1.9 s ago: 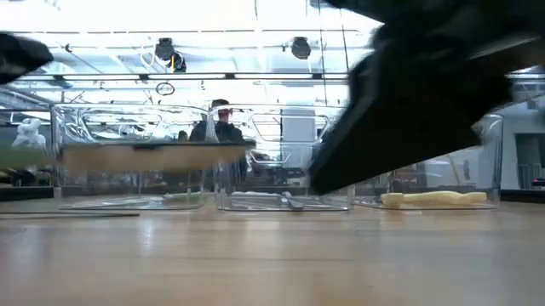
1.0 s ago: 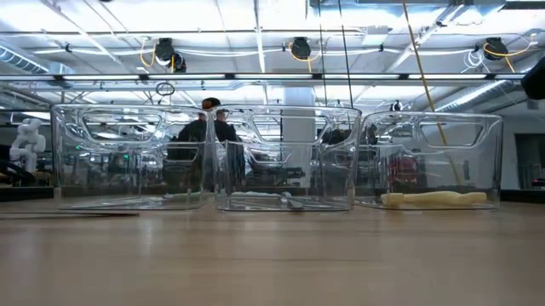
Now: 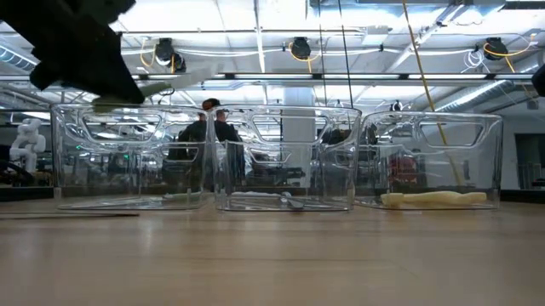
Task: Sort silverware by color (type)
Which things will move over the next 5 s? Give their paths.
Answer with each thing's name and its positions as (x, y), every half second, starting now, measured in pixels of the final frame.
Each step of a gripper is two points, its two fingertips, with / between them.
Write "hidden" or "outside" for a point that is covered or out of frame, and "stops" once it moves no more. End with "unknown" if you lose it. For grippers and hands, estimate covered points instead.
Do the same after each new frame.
green-handled knife: (158, 87) (156, 140) (154, 152) (126, 200) stops
green-handled knife: (47, 214) (47, 214) (47, 214) (47, 214) (47, 214) (47, 214) (47, 214) (47, 214) (45, 210) (37, 212) (36, 212)
robot's left gripper: (142, 104)/(145, 102) (141, 133)/(146, 132) (136, 148)/(141, 147) (130, 151)/(138, 150) (146, 109)/(154, 108) (84, 50)/(77, 41) outside outside outside outside outside
robot's right gripper: outside/(538, 102) outside/(539, 103) outside outside outside outside outside outside outside stops

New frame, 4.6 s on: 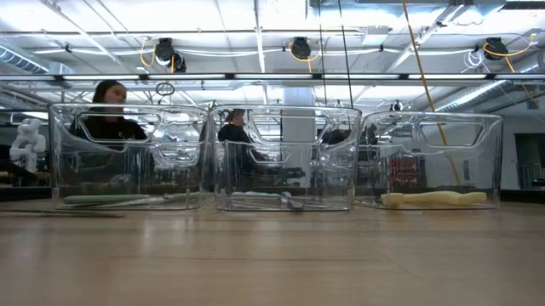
green-handled knife: (36, 212) (36, 212) (36, 212) (38, 213) (47, 215) (46, 216) (47, 218) (49, 219) (44, 224) (58, 229) (71, 233)
robot's right gripper: outside outside outside outside outside outside (530, 85)/(470, 96) (532, 67)/(468, 84) (494, 77)/(443, 86) (507, 84)/(448, 90) (445, 98)/(409, 99)

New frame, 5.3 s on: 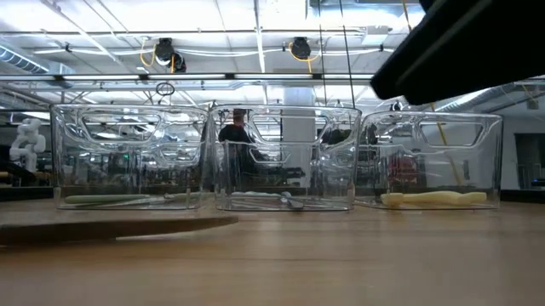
green-handled knife: (83, 231) (118, 226) (130, 226) (142, 220) (153, 204) (157, 188) hidden hidden hidden hidden (189, 44)
robot's left gripper: outside outside (0, 275)/outside (52, 239)/(36, 255) (80, 218)/(56, 245) (84, 220)/(77, 227) (156, 42)/(153, 43) outside outside outside (176, 72)/(178, 71)
robot's right gripper: (393, 110)/(372, 106) (308, 165)/(300, 150) (261, 251)/(264, 224) (255, 255)/(255, 252) (256, 259)/(256, 259) (266, 249)/(266, 244) (514, 151)/(466, 151) outside outside outside outside

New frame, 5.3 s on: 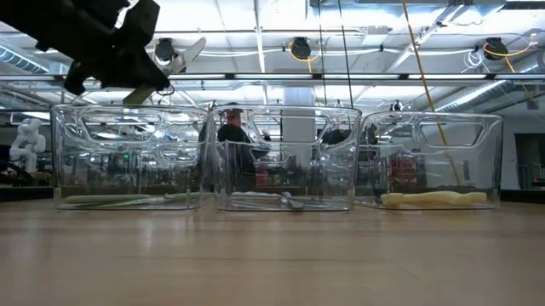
green-handled knife: (165, 72) (145, 136) (125, 199) stops
robot's left gripper: (166, 87)/(169, 85) (171, 114)/(176, 112) (170, 115)/(176, 112) (198, 66)/(203, 64) outside (258, 36)/(258, 36) (201, 50)/(201, 50) (161, 72)/(161, 72) (147, 100)/(147, 100) (142, 73)/(142, 73) (130, 78)/(130, 78)
robot's right gripper: outside outside/(543, 52) outside outside/(532, 28) outside (447, 2)/(447, 2) (436, 49)/(436, 49) (428, 85)/(428, 85) (418, 93)/(418, 93) (415, 105)/(415, 105) (410, 104)/(410, 104)

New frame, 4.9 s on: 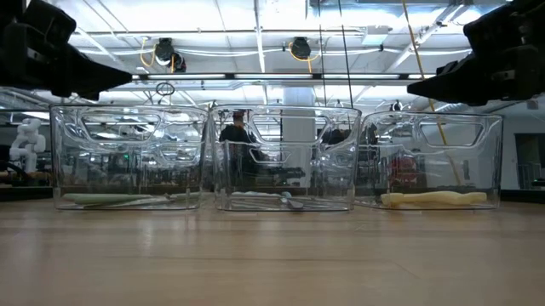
robot's left gripper: (133, 78)/(133, 78) (128, 66)/(128, 66) (131, 74)/(131, 74) (131, 77)/(131, 77) stops
robot's right gripper: (409, 104)/(409, 104) (413, 104)/(413, 104) (415, 110)/(415, 110) (421, 100)/(421, 100) (430, 78)/(430, 78) (424, 91)/(424, 91) stops

